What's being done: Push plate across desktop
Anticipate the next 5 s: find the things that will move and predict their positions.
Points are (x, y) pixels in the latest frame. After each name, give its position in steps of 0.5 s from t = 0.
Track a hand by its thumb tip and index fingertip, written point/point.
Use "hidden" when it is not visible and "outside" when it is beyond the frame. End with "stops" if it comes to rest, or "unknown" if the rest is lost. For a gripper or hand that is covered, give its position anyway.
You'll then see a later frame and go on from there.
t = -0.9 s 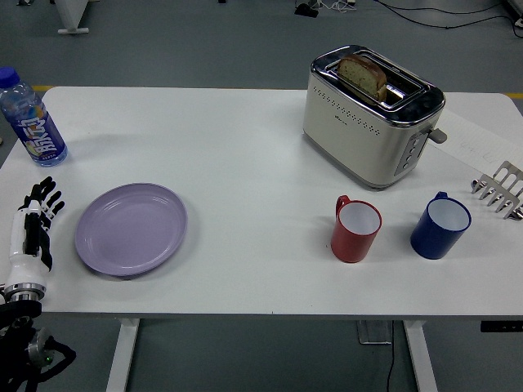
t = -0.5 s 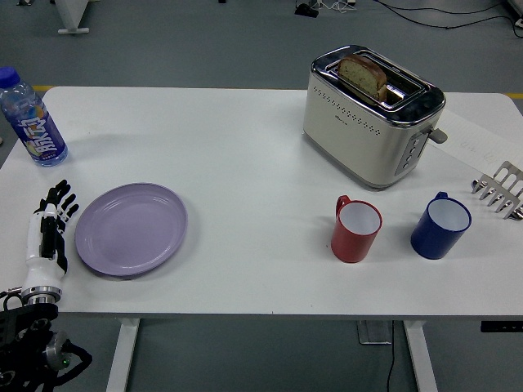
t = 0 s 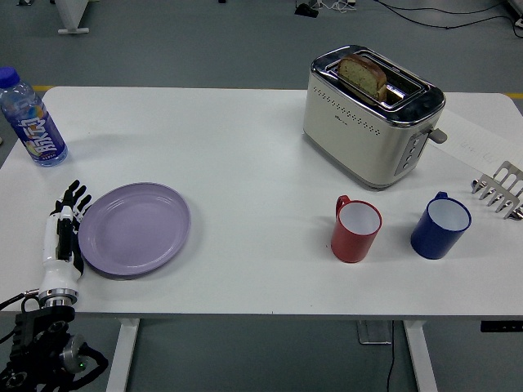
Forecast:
purple plate: (134, 229) (151, 231) (170, 234) (188, 236) (206, 239) (223, 247) (238, 256) stops
black and white robot hand: (69, 192)/(78, 181) (84, 191)/(93, 180) (104, 192)/(112, 180) (124, 194)/(133, 182) (144, 194)/(152, 183) (165, 196)/(174, 184) (185, 201)/(195, 188) (179, 200)/(188, 186) (108, 169)/(117, 154) (20, 143)/(41, 133) (0, 151)/(19, 139)

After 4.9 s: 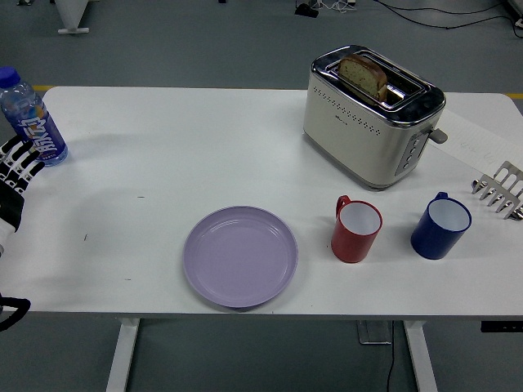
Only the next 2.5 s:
black and white robot hand: (0, 149)/(18, 138) (0, 157)/(21, 145) (0, 163)/(25, 150) (0, 165)/(25, 152) (0, 166)/(23, 153) (0, 166)/(17, 152)

